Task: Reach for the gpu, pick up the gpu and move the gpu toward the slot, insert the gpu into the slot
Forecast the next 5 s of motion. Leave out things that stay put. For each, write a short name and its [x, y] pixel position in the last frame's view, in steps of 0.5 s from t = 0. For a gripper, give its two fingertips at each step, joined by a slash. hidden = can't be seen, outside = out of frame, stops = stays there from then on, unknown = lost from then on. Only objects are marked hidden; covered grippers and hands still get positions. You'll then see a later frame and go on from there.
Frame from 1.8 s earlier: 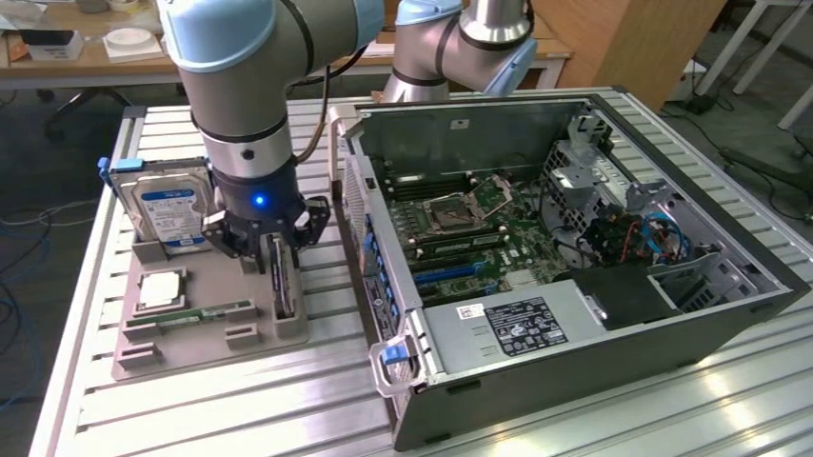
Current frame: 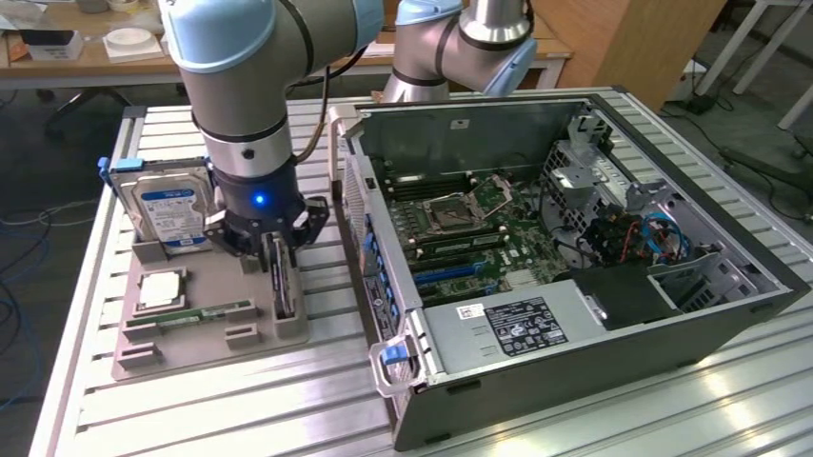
gripper: [294, 263]/[264, 268] [289, 265]/[270, 268] [289, 265]/[270, 268] [290, 264]/[271, 268] [290, 264]/[272, 268] [288, 265]/[274, 267] [288, 265]/[274, 267] [288, 265]/[274, 267] [288, 262]/[273, 265] [287, 257]/[272, 260] [286, 251]/[271, 253]

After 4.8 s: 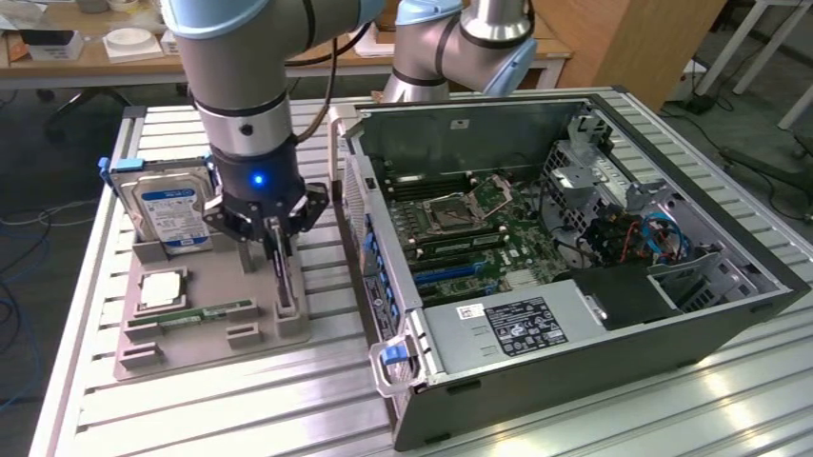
black graphics card: [281, 264] [280, 261] [280, 259] [280, 258] [280, 258] [279, 255] [278, 249] [276, 239] [274, 228] [272, 217] [270, 209]
gripper: [286, 253]/[271, 256] [286, 249]/[271, 251] [286, 248]/[271, 251] [285, 248]/[271, 250] [285, 248]/[270, 250] [285, 244]/[270, 246] [284, 239]/[269, 242] [282, 228]/[267, 230] [280, 215]/[264, 218] [279, 204]/[262, 207] [277, 194]/[260, 196]

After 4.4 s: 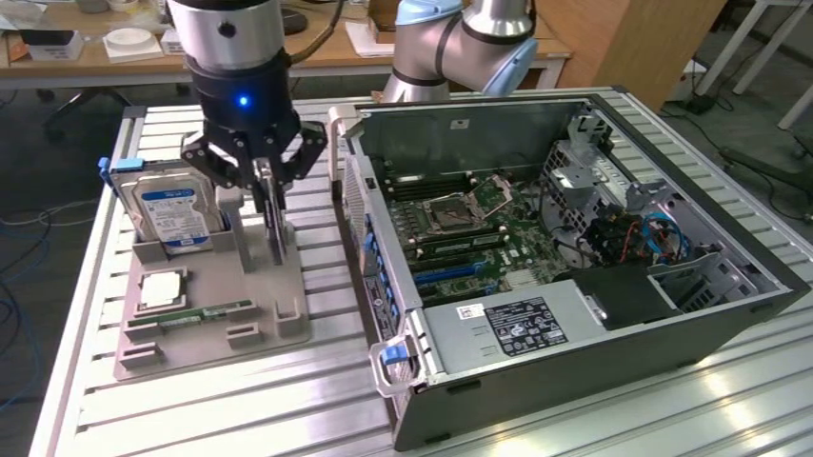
black graphics card: [272, 218] [270, 210] [269, 202] [267, 194] [266, 186] [265, 180] [263, 171] [261, 155] [258, 138] [255, 120] [254, 105]
gripper: [279, 207]/[263, 209] [278, 196]/[260, 198] [276, 184]/[258, 186] [274, 174]/[256, 176] [274, 172]/[256, 174] [274, 172]/[255, 174] [272, 159]/[253, 161] [270, 144]/[250, 146] [267, 126]/[246, 128] [264, 105]/[242, 107] [262, 94]/[240, 95]

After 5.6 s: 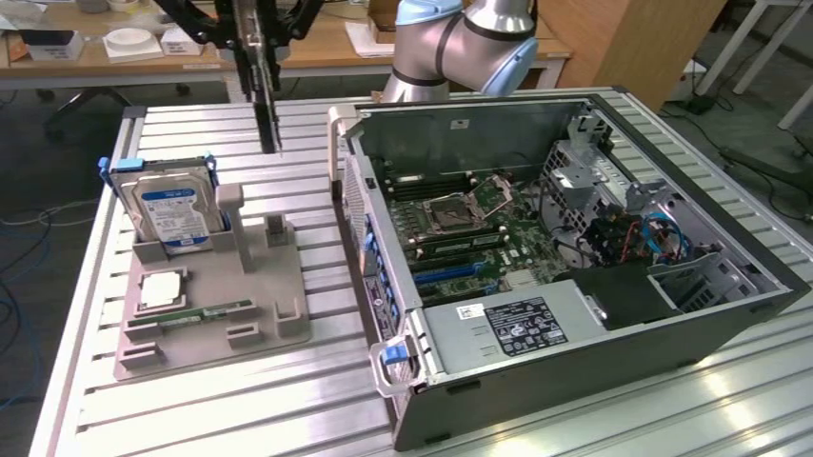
black graphics card: [264, 104] [288, 103] [312, 101] [337, 100] [361, 100] [384, 99] [398, 101] [412, 102] [427, 104] [440, 105] [454, 106]
gripper: [274, 93]/[252, 94] [297, 92]/[276, 93] [320, 91]/[299, 92] [343, 90]/[323, 91] [366, 90]/[347, 91] [385, 90]/[366, 92] [401, 93]/[382, 94] [413, 95]/[395, 96] [426, 96]/[408, 97] [439, 97]/[421, 98] [452, 97]/[435, 99]

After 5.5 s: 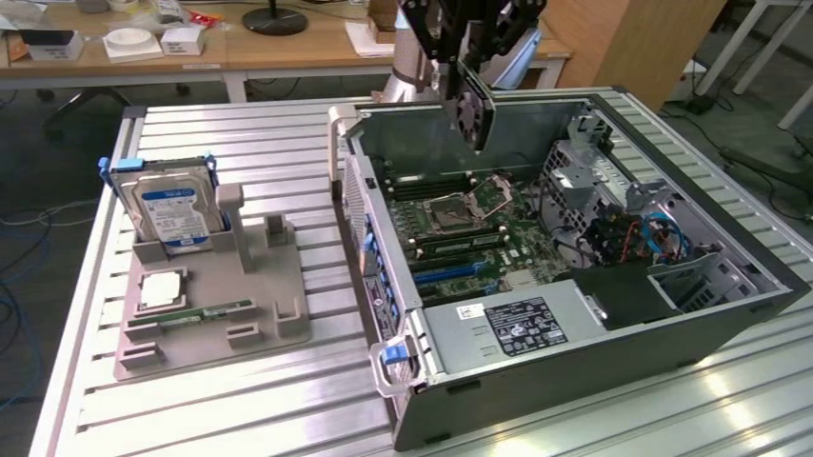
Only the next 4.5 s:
black graphics card: [467, 107] [478, 107] [488, 107] [499, 108] [508, 108] [517, 108] [525, 109] [533, 109] [540, 109] [546, 109]
gripper: [463, 98]/[446, 100] [473, 99]/[457, 100] [481, 100]/[466, 101] [490, 101]/[474, 102] [502, 101]/[487, 102] [511, 101]/[496, 102] [520, 101]/[505, 102] [529, 101]/[514, 102] [535, 102]/[520, 103] [541, 102]/[526, 103]

